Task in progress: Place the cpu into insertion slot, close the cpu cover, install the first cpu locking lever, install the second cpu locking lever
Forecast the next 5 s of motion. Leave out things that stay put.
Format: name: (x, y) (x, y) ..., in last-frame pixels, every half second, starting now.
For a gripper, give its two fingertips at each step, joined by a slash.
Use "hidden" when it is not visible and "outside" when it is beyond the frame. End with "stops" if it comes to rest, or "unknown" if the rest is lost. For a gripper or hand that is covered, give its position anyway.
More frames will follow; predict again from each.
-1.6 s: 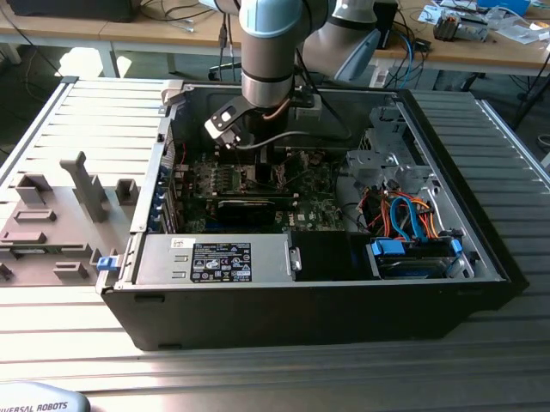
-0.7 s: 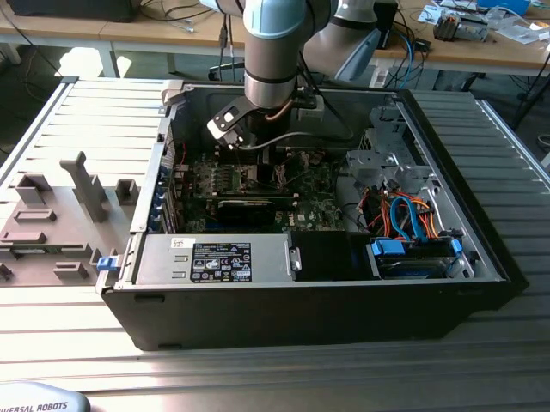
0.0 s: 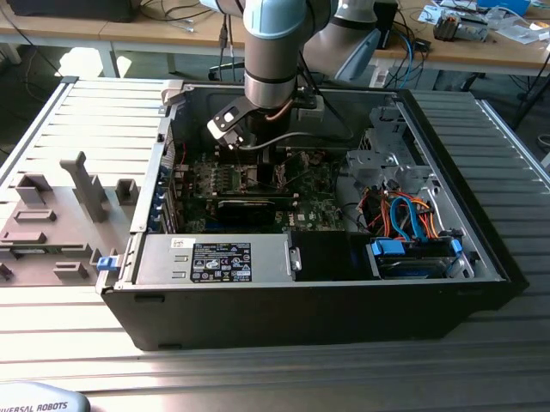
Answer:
gripper: (264, 186)/(265, 170) (264, 188)/(265, 167) (264, 187)/(265, 167) (264, 187)/(265, 167) (264, 187)/(265, 166) (264, 187)/(265, 166) (264, 186)/(265, 165) (265, 179)/(265, 158) (265, 174)/(264, 162) (264, 168)/(264, 167) (264, 168)/(264, 168)

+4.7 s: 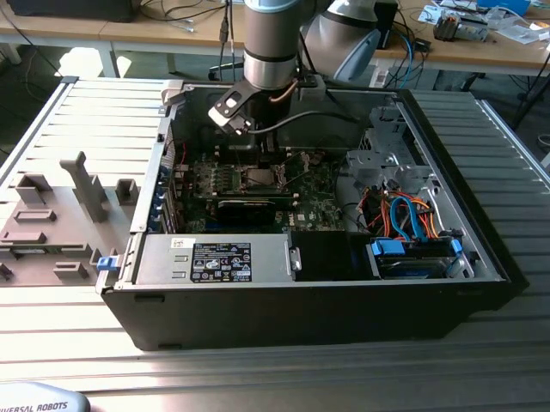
gripper: (264, 168)/(264, 168) (264, 167)/(264, 167) (264, 163)/(264, 163) (265, 158)/(265, 157) (265, 152)/(265, 152) (266, 144)/(265, 144) (266, 143)/(266, 143) (266, 143)/(266, 143) (266, 143)/(266, 143) (269, 143)/(269, 143) (273, 143)/(273, 143)

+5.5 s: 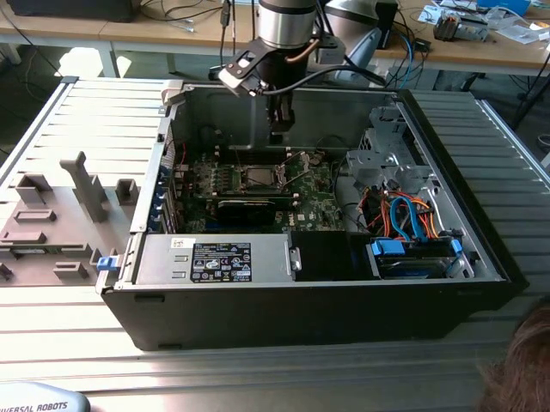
gripper: (275, 143)/(275, 143) (278, 143)/(277, 143) (280, 144)/(280, 143) (284, 144)/(284, 143) (286, 144)/(286, 143) (288, 144)/(288, 143) (290, 144)/(290, 143) (292, 144)/(292, 143) (293, 144)/(293, 143) stops

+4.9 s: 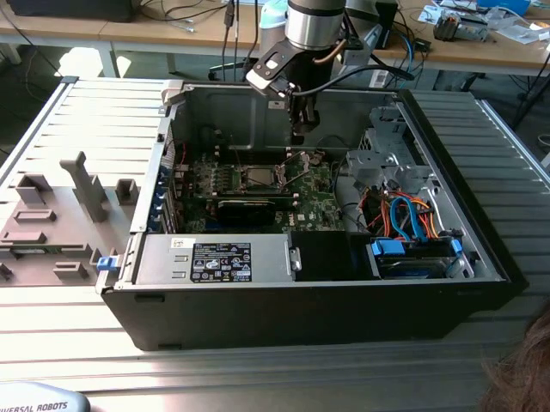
gripper: (296, 144)/(296, 144) (298, 144)/(298, 144) (300, 144)/(300, 144) (301, 144)/(301, 144) (303, 144)/(303, 144) (305, 144)/(305, 144) (308, 144)/(308, 144) (310, 144)/(310, 144) (311, 144)/(311, 144) (314, 144)/(314, 144) (316, 144)/(316, 144)

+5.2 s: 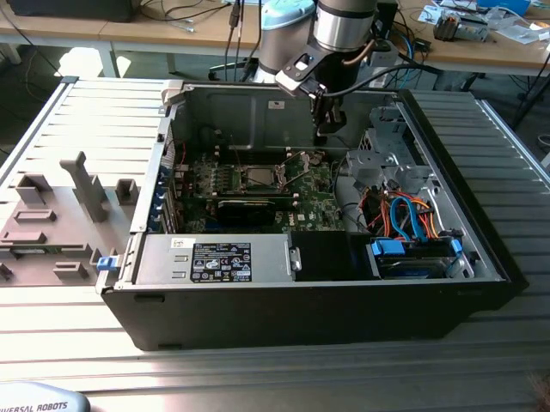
gripper: (317, 144)/(317, 144) (320, 144)/(320, 144) (321, 144)/(321, 144) (324, 144)/(324, 144) (325, 144)/(325, 144) (327, 144)/(327, 144) (329, 144)/(329, 144) (331, 145)/(331, 144) (333, 145)/(333, 144) stops

